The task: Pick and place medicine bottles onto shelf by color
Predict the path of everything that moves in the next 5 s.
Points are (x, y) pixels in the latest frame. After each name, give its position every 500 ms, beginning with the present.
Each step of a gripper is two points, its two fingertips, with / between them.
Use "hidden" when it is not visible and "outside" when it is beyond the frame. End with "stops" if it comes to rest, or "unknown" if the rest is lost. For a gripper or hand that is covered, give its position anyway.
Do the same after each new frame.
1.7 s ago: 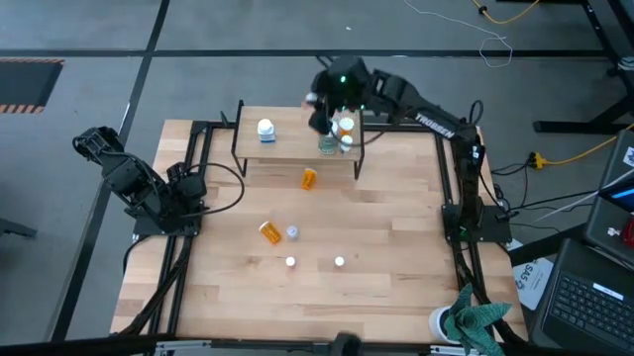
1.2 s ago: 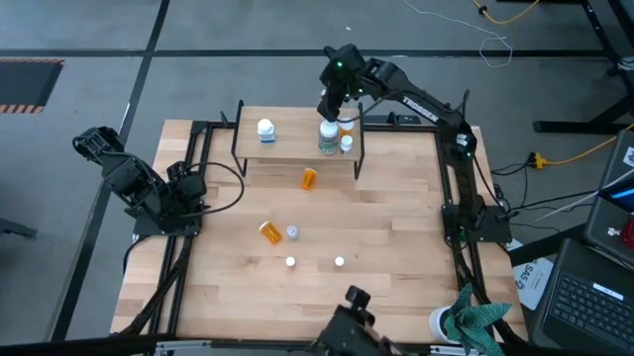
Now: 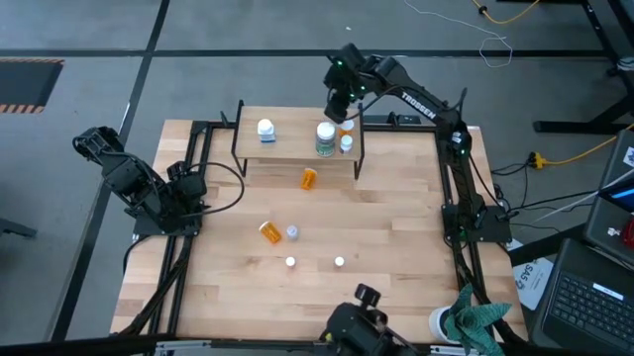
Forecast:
small pink bottle with white cap: hidden hidden hidden hidden hidden (362, 91) (368, 98) (372, 104) (354, 91) hidden hidden
robot's right gripper: (332, 103)/(335, 97) (336, 110)/(339, 104) (324, 107)/(327, 102) (339, 108)/(343, 102) (350, 106)/(353, 101) (353, 100)/(356, 95) (372, 103)/(375, 98) (372, 100)/(376, 94) (349, 94)/(352, 89) (344, 107)/(347, 102) (345, 109)/(348, 104)

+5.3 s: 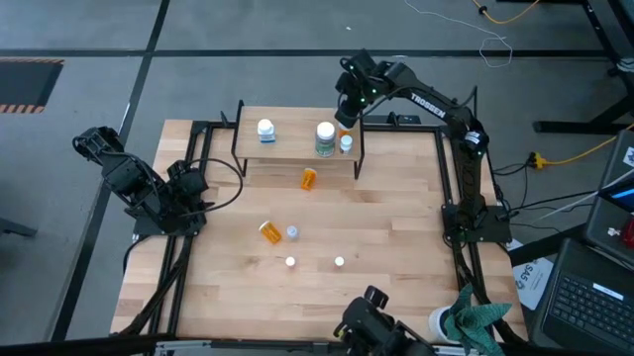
large green-labeled bottle: (325, 139) (325, 139) (322, 141) (322, 141) (322, 141) (322, 141) (322, 141) (322, 141) hidden (324, 127) (319, 122)
robot's right gripper: (341, 112)/(344, 107) (340, 112)/(343, 107) (334, 113)/(337, 107) (334, 115)/(337, 108) (333, 116)/(337, 108) (348, 104)/(354, 96) (347, 171)/(351, 162) (318, 166)/(323, 156) (315, 147)/(319, 137) (333, 138)/(339, 128) (329, 130)/(334, 121)

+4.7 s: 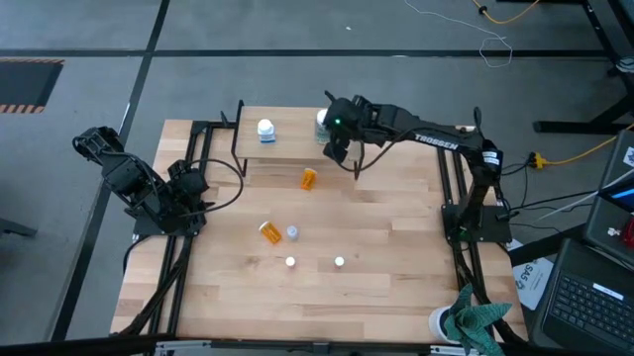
large green-labeled bottle: (324, 127) (316, 119) (310, 114) stops
robot's right gripper: (333, 133)/(338, 123) (322, 126)/(328, 116) (317, 122)/(323, 113) (340, 193)/(343, 183) (340, 270)/(341, 259) (336, 270)/(337, 258) stops

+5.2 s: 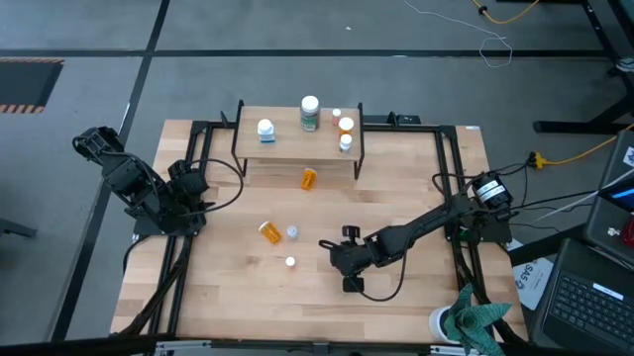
robot's right gripper: (336, 265)/(336, 258) (317, 229)/(318, 222) (314, 153)/(316, 147) (322, 142)/(325, 136) (320, 143)/(323, 136) (311, 135)/(316, 124) (296, 194)/(294, 183) (292, 238)/(291, 226) (291, 245)/(288, 233) (289, 239)/(287, 227) (290, 239)/(289, 223)

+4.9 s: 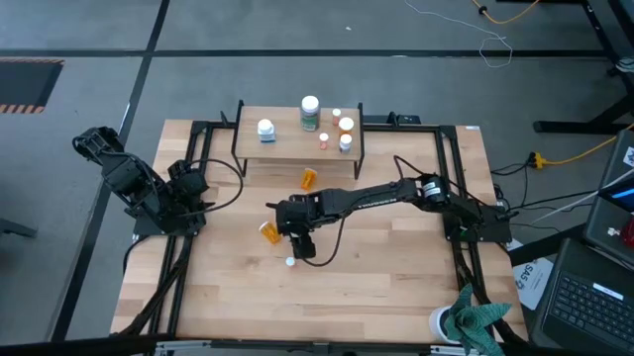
robot's right gripper: (291, 241)/(290, 226) (292, 242)/(290, 225) (292, 235)/(292, 227) (300, 178)/(300, 169) (299, 142)/(301, 134) (303, 149)/(305, 141) (301, 149)/(306, 130) (298, 172)/(300, 153) (298, 252)/(298, 233) (286, 276)/(284, 254) (288, 277)/(288, 256)

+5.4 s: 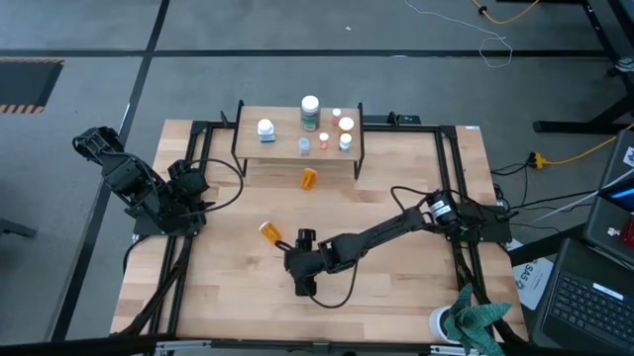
robot's left gripper: (211, 189)/(216, 204) (211, 189)/(216, 204) (211, 189)/(216, 204) (211, 188)/(217, 203) (212, 185)/(218, 200) (213, 184)/(219, 199) (213, 184)/(218, 199) (213, 184)/(218, 199) (214, 188)/(220, 202) (214, 188)/(220, 203) (237, 228)/(239, 244)
robot's right gripper: (290, 271)/(291, 253) (290, 267)/(291, 257) (285, 254)/(286, 246) (275, 179)/(276, 171) (286, 140)/(289, 134) (284, 140)/(287, 134) (284, 141)/(288, 132) (284, 134)/(289, 123) (291, 215)/(291, 202) (274, 243)/(277, 231) (288, 245)/(292, 236)

